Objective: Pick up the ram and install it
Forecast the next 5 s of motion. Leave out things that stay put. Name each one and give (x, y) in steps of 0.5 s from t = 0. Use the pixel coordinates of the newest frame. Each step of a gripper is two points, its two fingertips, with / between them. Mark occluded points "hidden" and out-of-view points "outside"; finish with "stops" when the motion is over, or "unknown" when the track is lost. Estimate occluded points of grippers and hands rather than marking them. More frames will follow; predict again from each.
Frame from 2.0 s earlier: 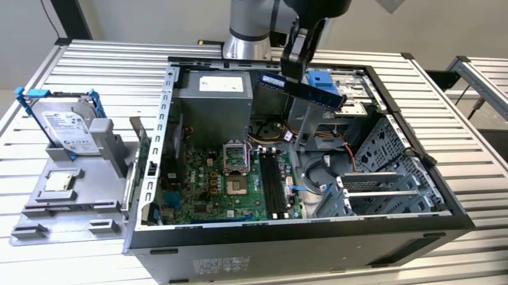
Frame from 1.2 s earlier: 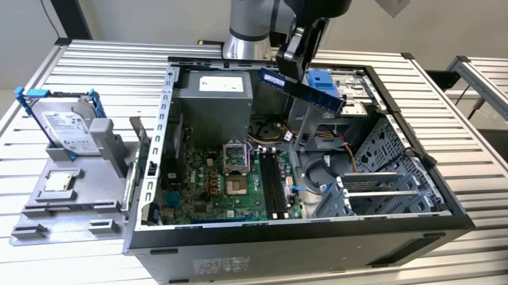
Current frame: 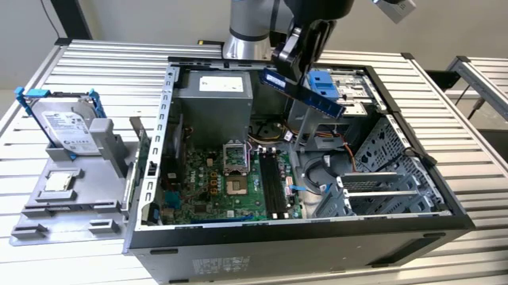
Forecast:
RAM stick: (302, 93) (303, 95) (304, 97) (305, 99) (306, 102) (307, 103) (307, 104) (306, 106) stops
black two-finger gripper: (291, 84)/(294, 82) (292, 86)/(294, 84) (292, 87)/(295, 86) (293, 89)/(296, 88) (294, 91)/(297, 90) (295, 93)/(298, 91) (295, 95)/(299, 93) (296, 96)/(299, 95) (296, 98)/(300, 97) stops

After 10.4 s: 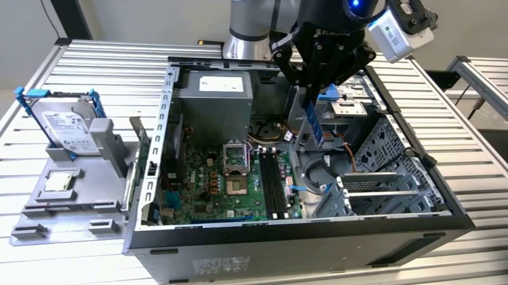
RAM stick: (310, 112) (310, 112) (310, 113) (310, 115) (308, 119) (307, 122) (306, 124) stops
black two-finger gripper: (305, 108)/(310, 107) (305, 108)/(310, 107) (305, 108)/(310, 107) (304, 110)/(309, 109) (302, 114)/(307, 113) (301, 117)/(306, 116) (300, 120)/(305, 119) stops

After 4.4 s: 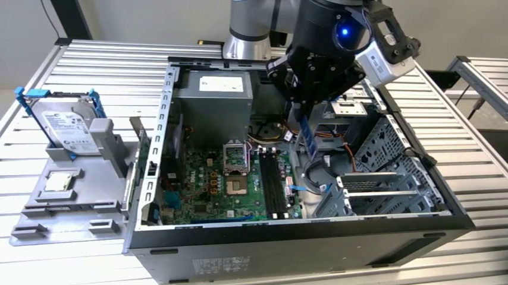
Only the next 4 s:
RAM stick: (305, 127) (305, 128) (304, 129) (304, 130) (304, 131) (303, 133) (303, 134) stops

